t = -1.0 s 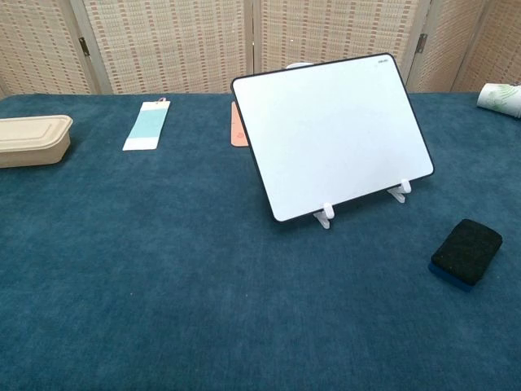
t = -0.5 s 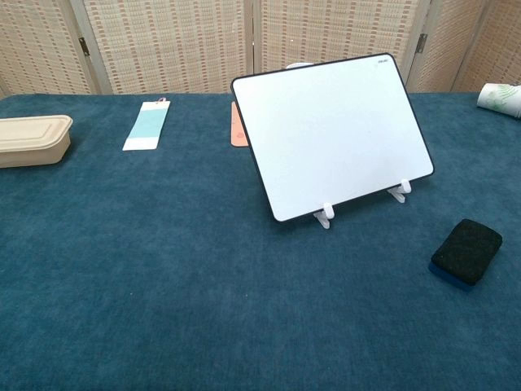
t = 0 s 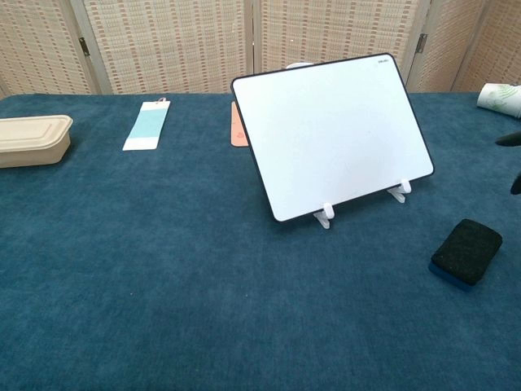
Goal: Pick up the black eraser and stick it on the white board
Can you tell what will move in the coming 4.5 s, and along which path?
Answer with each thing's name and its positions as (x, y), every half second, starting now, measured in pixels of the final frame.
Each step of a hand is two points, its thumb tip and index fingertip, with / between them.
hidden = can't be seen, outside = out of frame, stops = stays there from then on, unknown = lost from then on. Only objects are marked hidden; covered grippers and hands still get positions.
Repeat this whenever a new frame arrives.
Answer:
black eraser with blue base: (466, 254) (466, 254) (466, 254) (472, 258) (458, 195) (413, 138) (374, 128) (371, 131) stops
five-fingered robot hand: (519, 233)/(514, 191) (519, 253)/(477, 209) (518, 265)/(451, 220) (499, 264)/(462, 236) (480, 204)/(455, 173) (431, 148)/(414, 116) (388, 143)/(377, 109) (387, 145)/(374, 112) (402, 150)/(372, 83) outside

